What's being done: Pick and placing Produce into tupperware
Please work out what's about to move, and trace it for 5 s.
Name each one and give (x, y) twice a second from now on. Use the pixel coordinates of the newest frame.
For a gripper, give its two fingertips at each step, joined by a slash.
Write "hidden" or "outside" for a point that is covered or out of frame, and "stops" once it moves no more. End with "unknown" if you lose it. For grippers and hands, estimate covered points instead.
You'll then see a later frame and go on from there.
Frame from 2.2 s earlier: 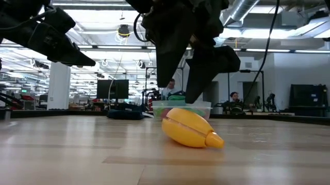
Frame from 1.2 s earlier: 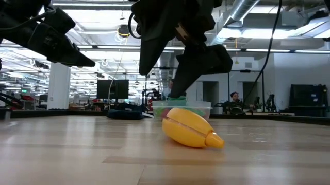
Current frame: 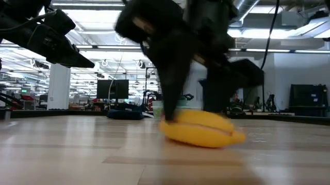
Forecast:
yellow toy banana bunch: (201, 128) (210, 130) (218, 129) (222, 128) (220, 127) (218, 121) (210, 91) (201, 61) (195, 57) (189, 59) (186, 61)
robot's right gripper: (172, 120)/(205, 129) (173, 127)/(204, 136) (189, 132)/(217, 137) (195, 133)/(212, 137) (194, 133)/(211, 136) (194, 132)/(209, 135) (183, 88)/(195, 93) (185, 63)/(194, 64) (185, 62)/(193, 59) (180, 63)/(187, 59) (177, 65)/(184, 60)

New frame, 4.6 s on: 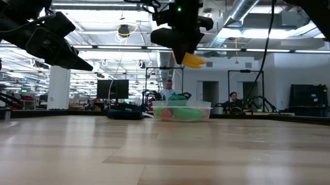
yellow toy banana bunch: (188, 59) (186, 62) (186, 73) (186, 83) (182, 88) (183, 93) (187, 99) stops
robot's right gripper: (180, 64)/(187, 59) (177, 65)/(183, 61) (177, 74)/(183, 70) (180, 86)/(186, 81) (177, 91)/(184, 87) (175, 92)/(184, 87) (175, 92)/(184, 86) (176, 70)/(184, 62) (177, 57)/(184, 51) (155, 18)/(159, 22) outside

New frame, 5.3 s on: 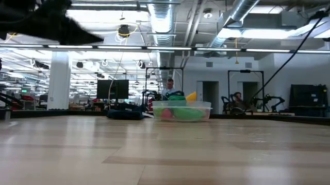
robot's left gripper: (103, 40)/(103, 40) outside outside outside (81, 1)/outside (81, 3)/(80, 1) (82, 9)/(81, 7) (83, 11)/(81, 9) (78, 8)/(76, 6) (85, 21)/(85, 19) (83, 18)/(81, 16)
robot's right gripper: outside outside outside outside/(219, 2) (229, 6)/(224, 15) (239, 23)/(234, 32) (243, 30)/(236, 38) (244, 37)/(238, 45) (245, 35)/(240, 43) (250, 31)/(243, 39) (251, 35)/(244, 43)

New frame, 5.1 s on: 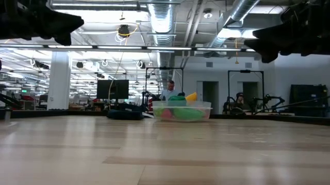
robot's left gripper: (83, 21)/(81, 20) (85, 29)/(83, 28) (85, 43)/(83, 41) stops
robot's right gripper: (252, 35)/(244, 42) (253, 32)/(245, 40) (255, 30)/(246, 38) (265, 17)/(253, 25) (264, 39)/(252, 45) (268, 30)/(258, 37) (264, 42)/(255, 48) (275, 38)/(261, 46) stops

